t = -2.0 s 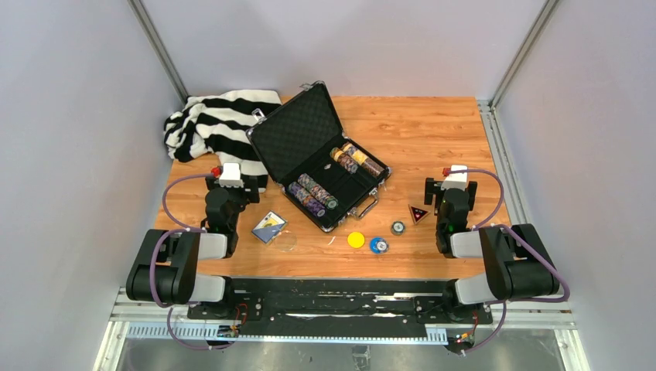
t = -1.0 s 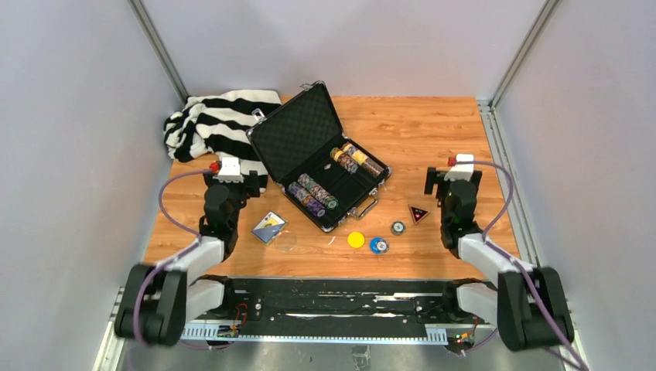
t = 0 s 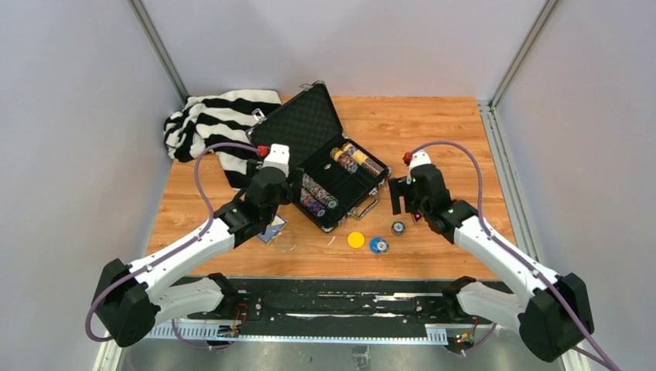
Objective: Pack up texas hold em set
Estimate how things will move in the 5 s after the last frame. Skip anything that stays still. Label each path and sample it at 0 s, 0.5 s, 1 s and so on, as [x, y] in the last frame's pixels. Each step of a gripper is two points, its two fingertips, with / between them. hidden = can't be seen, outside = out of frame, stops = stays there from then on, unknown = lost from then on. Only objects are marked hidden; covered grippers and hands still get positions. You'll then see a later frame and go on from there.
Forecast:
green poker chip stack: [398, 228] [398, 228] hidden hidden hidden [383, 216] [376, 220] hidden hidden hidden hidden
robot's left gripper: [264, 175]/[296, 180] [282, 180]/[311, 184] [285, 184]/[314, 187] [286, 185]/[315, 188] [288, 186]/[317, 190] [315, 191]/[340, 196] [348, 207]/[368, 207] [355, 213]/[371, 211] [357, 219]/[370, 216] [362, 218]/[370, 216] [365, 216]/[368, 215]
robot's right gripper: [395, 198]/[422, 193] [395, 214]/[414, 210] [390, 224]/[408, 220] [394, 228]/[405, 226] [394, 224]/[405, 222] [388, 218]/[398, 214] [373, 225]/[381, 218] [365, 222]/[373, 214] stops

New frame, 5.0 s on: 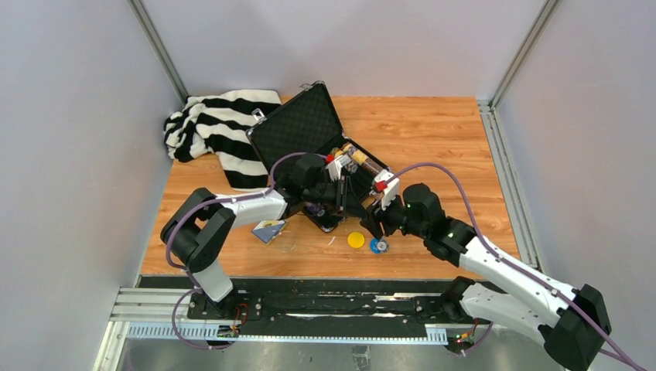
green poker chip stack: hidden [337, 191] [337, 204] stops
robot's left gripper: [365, 216]/[368, 215] [337, 190]/[341, 191] [335, 201]/[339, 203] [332, 205]/[336, 208] [334, 205]/[338, 208] [329, 198]/[340, 205] [304, 174]/[330, 186] [289, 185]/[317, 193] [301, 183]/[328, 192] stops
robot's right gripper: [361, 222]/[372, 210] [363, 219]/[377, 206] [360, 222]/[373, 209] [360, 223]/[373, 210] [360, 222]/[373, 210] [360, 222]/[372, 210] [364, 219]/[366, 217] [367, 225]/[386, 215] [377, 234]/[394, 228] [380, 241]/[392, 236] [385, 237]/[385, 237]

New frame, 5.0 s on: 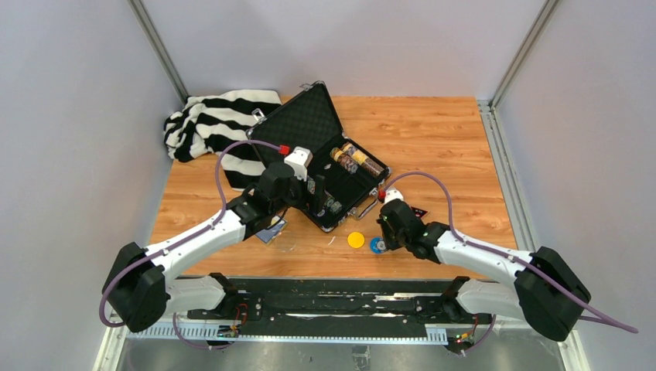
robot's right gripper: [385, 237]/[385, 237] [382, 232]/[383, 232] [380, 233]/[381, 233] [380, 234]/[380, 234] [381, 236]/[381, 236] [381, 239]/[381, 239] [378, 236]/[385, 233] [375, 248]/[391, 238] [373, 252]/[388, 243] stops

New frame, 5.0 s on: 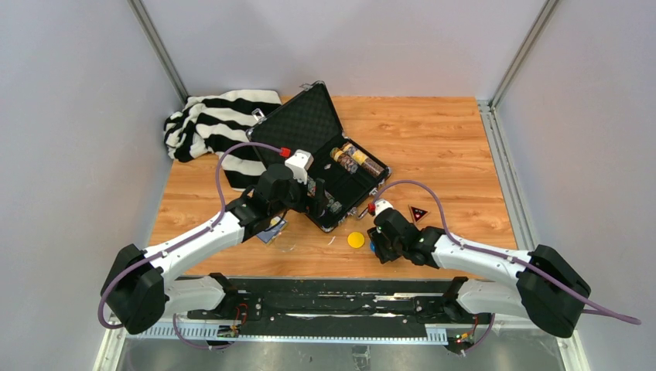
blue-and-white poker chip stack: hidden hidden hidden hidden hidden hidden hidden hidden hidden [372, 189] [363, 167]
robot's left gripper: [302, 189]/[328, 199] [305, 191]/[330, 200] [327, 203]/[344, 206] [342, 211]/[356, 212] [344, 218]/[357, 218] [358, 227]/[370, 228] [362, 232]/[371, 233] [367, 235]/[372, 235] [369, 236]/[369, 236] [371, 197]/[371, 197] [363, 164]/[364, 165]
robot's right gripper: [378, 252]/[387, 247] [379, 253]/[389, 248] [377, 246]/[386, 240] [373, 242]/[382, 235] [370, 240]/[378, 233] [367, 240]/[375, 232] [367, 240]/[375, 232] [367, 240]/[375, 232] [367, 241]/[375, 233] [380, 231]/[388, 225] [383, 227]/[392, 222]

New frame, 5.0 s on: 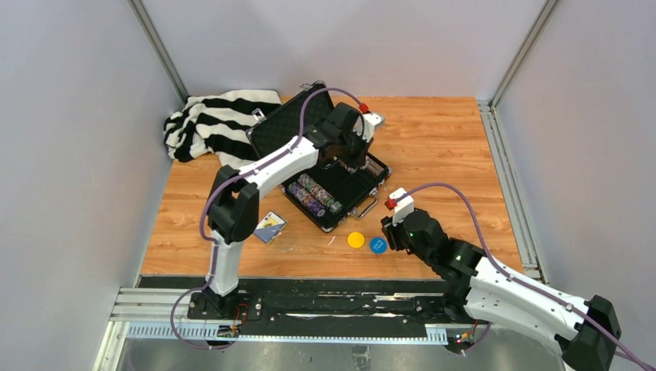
robot's left gripper: [364, 163]/[365, 164] [358, 169]/[358, 169] [359, 170]/[359, 170] [354, 168]/[358, 171] [352, 167]/[357, 171] [346, 139]/[354, 144] [298, 169]/[319, 174] [266, 171]/[295, 171] [263, 179]/[293, 176] [249, 197]/[277, 193] [257, 207]/[287, 209]
robot's right gripper: [383, 227]/[392, 222] [384, 221]/[393, 216] [384, 220]/[393, 216] [384, 220]/[392, 215] [385, 219]/[392, 215] [385, 218]/[405, 211] [404, 213]/[425, 216] [403, 210]/[423, 215] [360, 217]/[377, 213] [330, 217]/[346, 207] [326, 221]/[340, 209]

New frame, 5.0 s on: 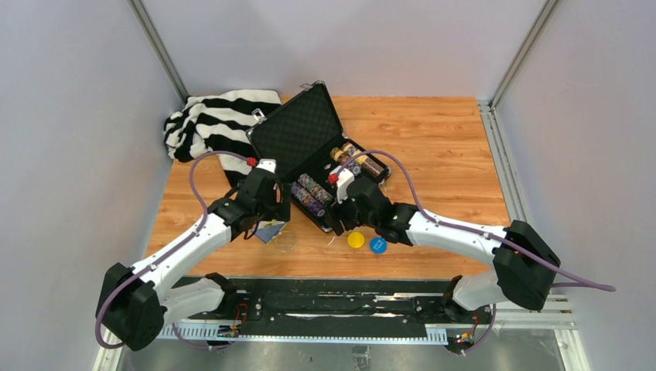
blue playing card deck: [269, 228] [269, 228] [269, 228] [268, 228] [268, 228] [268, 228] [269, 227] [272, 227] [280, 216] hidden hidden
robot's left gripper: [257, 207]/[287, 209] [265, 206]/[292, 217] [256, 218]/[281, 234] [255, 221]/[279, 237] [257, 224]/[276, 236] [255, 222]/[277, 237] [259, 226]/[279, 239] [261, 228]/[278, 238] [267, 212]/[284, 223] [297, 203]/[311, 219] [302, 200]/[316, 217]
robot's right gripper: [326, 221]/[341, 209] [323, 227]/[335, 214] [326, 228]/[339, 215] [327, 228]/[340, 216] [327, 228]/[340, 216] [328, 229]/[341, 217] [329, 229]/[341, 217] [329, 229]/[342, 217] [328, 227]/[341, 214] [327, 210]/[338, 195] [323, 211]/[333, 196]

